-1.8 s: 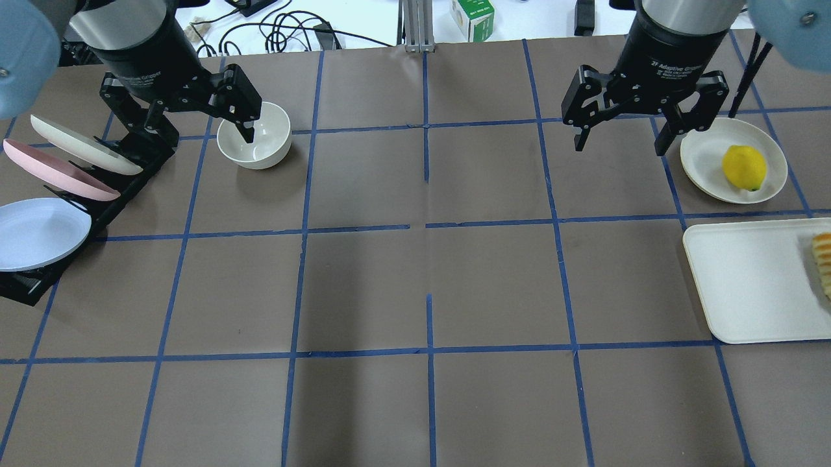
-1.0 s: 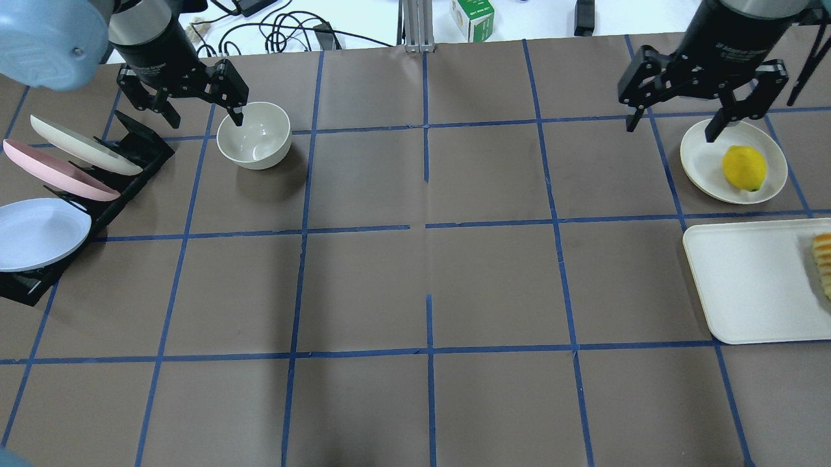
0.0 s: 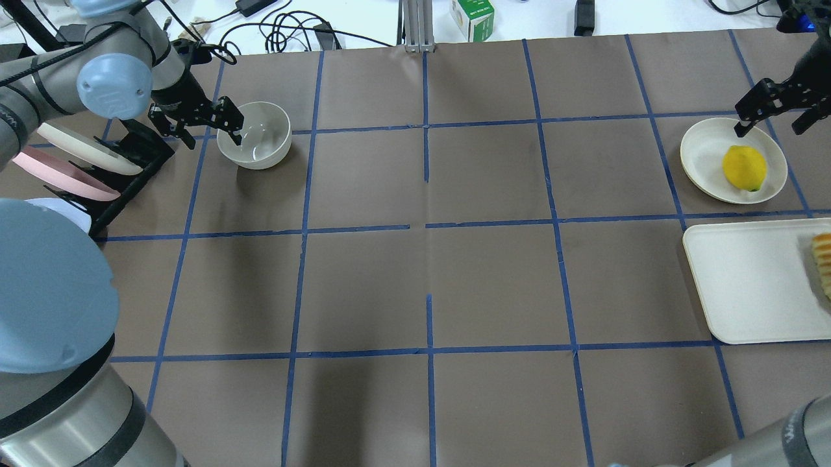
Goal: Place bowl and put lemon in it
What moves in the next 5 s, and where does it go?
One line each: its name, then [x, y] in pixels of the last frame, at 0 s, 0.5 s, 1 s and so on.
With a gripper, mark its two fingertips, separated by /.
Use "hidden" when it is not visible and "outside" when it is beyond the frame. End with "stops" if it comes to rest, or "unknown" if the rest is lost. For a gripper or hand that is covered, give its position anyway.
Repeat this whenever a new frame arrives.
white bowl: [255, 135] [255, 135] [255, 135] [255, 135] [257, 138] [261, 138] [276, 130] [348, 158] [421, 189] [433, 201] [424, 206]
yellow lemon: [744, 167] [744, 167] [744, 167] [744, 167] [744, 167] [748, 166] [763, 158] [730, 149] [693, 140] [630, 144] [565, 152]
robot's left gripper: [197, 147]/[239, 143] [206, 162]/[246, 157] [208, 157]/[245, 153] [222, 155]/[243, 152] [235, 150]/[235, 150] [229, 145]/[229, 145] [248, 142]/[248, 142] [330, 164]/[330, 164] [405, 203]/[405, 203] [399, 213]/[399, 213] [391, 216]/[391, 216]
robot's right gripper: [740, 132]/[794, 130] [732, 142]/[779, 133] [736, 158]/[781, 149] [732, 170]/[774, 161] [726, 175]/[768, 168] [734, 172]/[763, 166] [747, 162]/[777, 157] [733, 145]/[766, 142] [680, 140]/[716, 139] [608, 145]/[645, 145] [542, 155]/[578, 156]

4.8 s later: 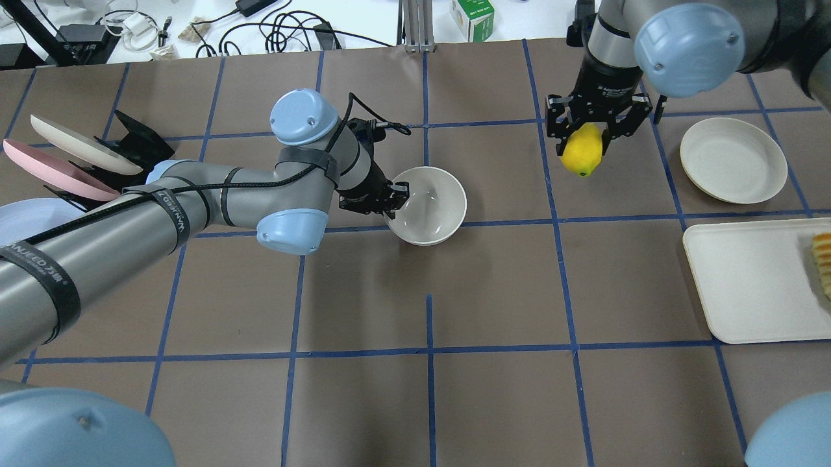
yellow lemon: [582, 149] [533, 157] [491, 169] [462, 184] [438, 200] [421, 212] stops
robot's left gripper: [393, 215]/[393, 215] [385, 214]/[395, 213] [326, 186]/[370, 182] [265, 170]/[321, 170] [208, 158]/[271, 157] [187, 152]/[252, 151] [176, 150]/[243, 147] [178, 146]/[246, 143] stops
robot's right gripper: [563, 153]/[600, 152] [513, 161]/[549, 163] [474, 171]/[510, 173] [429, 192]/[463, 193] [408, 208]/[440, 208] [408, 216]/[438, 216] [408, 219]/[440, 219] [407, 198]/[454, 198] [482, 154]/[537, 158] [569, 131]/[636, 137] [583, 150]/[655, 156]

